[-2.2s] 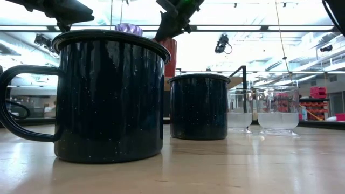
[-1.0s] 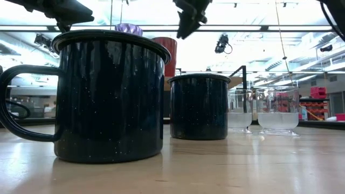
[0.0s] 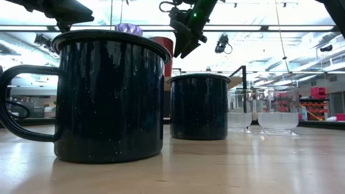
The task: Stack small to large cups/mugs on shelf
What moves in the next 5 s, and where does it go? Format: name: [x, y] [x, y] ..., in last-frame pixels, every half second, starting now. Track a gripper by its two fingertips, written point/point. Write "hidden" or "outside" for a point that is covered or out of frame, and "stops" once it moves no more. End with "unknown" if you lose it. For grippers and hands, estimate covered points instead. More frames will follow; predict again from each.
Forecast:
black enamel mug: [199, 107] [199, 107] [199, 107] [199, 107] [199, 107] [199, 107] [199, 107] [199, 107] [200, 107] [202, 103] [198, 87]
robot's left gripper: [93, 19]/[92, 14] [93, 19]/[92, 14] [93, 19]/[92, 14] [93, 19]/[92, 15] [93, 21]/[91, 16] [93, 21]/[91, 16] [92, 32]/[90, 28] stops
robot's right gripper: [175, 57]/[182, 58] [173, 56]/[180, 57] [175, 56]/[181, 57] [177, 35]/[180, 41] [183, 21]/[181, 34] [187, 42]/[186, 54] [191, 70]/[192, 76] [192, 70]/[192, 75] [208, 87]/[205, 89] [210, 90]/[208, 90] [199, 60]/[198, 61]

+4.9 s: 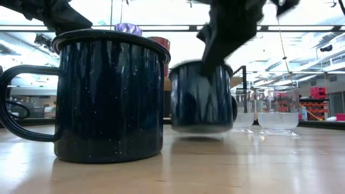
black enamel mug: [202, 97] [182, 47] [191, 37] [192, 49] [191, 57] [190, 58] [189, 60] [189, 61] [188, 62] stops
robot's right gripper: [201, 73]/[201, 73] [189, 30]/[188, 30] [203, 27]/[202, 27] [200, 41]/[199, 41] [201, 49]/[200, 48] [200, 49]/[199, 48] [201, 52]/[199, 52] [202, 54]/[197, 53] [199, 55]/[195, 53] [199, 52]/[194, 50] [199, 41]/[195, 39]

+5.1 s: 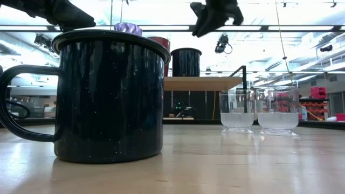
black enamel mug: [101, 96] [101, 96] [101, 96] [101, 96] [101, 96] [102, 97] [103, 97] [129, 87] [158, 25] [204, 17] [230, 34]
robot's right gripper: [197, 37]/[193, 36] [183, 16]/[181, 19] [176, 20]/[172, 27] [171, 2]/[153, 24] outside/[115, 16] [117, 26]/[112, 44] [123, 57]/[120, 63] [135, 64]/[134, 65] outside outside [235, 21]/[235, 21]

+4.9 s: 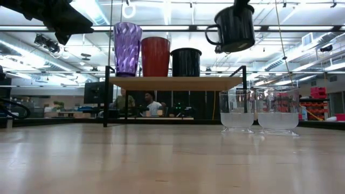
black enamel mug: [233, 29] [221, 47] [210, 63] [200, 69] [195, 69] [192, 69] [189, 68] stops
robot's left gripper: [93, 31]/[92, 26] [94, 28]/[92, 24] [94, 28]/[92, 24] [96, 23]/[94, 20] stops
robot's right gripper: [235, 16]/[234, 16] [221, 36]/[221, 36] [211, 61]/[210, 61] [200, 66]/[200, 66] [196, 63]/[195, 63] [191, 64]/[190, 64] stops

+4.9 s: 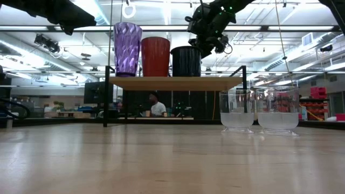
robot's right gripper: [190, 63]/[189, 63] [190, 63]/[189, 63] [191, 64]/[189, 63] [192, 64]/[189, 64] [192, 64]/[189, 64] [193, 62]/[190, 62] [194, 62]/[190, 62] [195, 60]/[191, 59] [200, 47]/[196, 47] [198, 20]/[195, 27] [209, 37]/[205, 47]

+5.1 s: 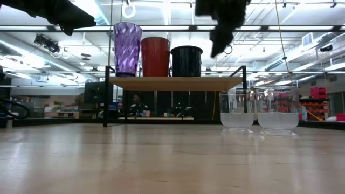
clear footed cup: [237, 111] [237, 111] [237, 111] [240, 111] [238, 107] [224, 71] [220, 56] [220, 60] [219, 64] [216, 66] [215, 67]
robot's right gripper: [215, 47]/[212, 57] [233, 66]/[229, 74] [238, 86]/[236, 90] [241, 98]/[240, 99] [239, 96]/[239, 97] [224, 55]/[224, 55] [220, 41]/[220, 41] [221, 51]/[221, 51] [220, 57]/[220, 57] [216, 55]/[216, 55] [214, 60]/[214, 60]

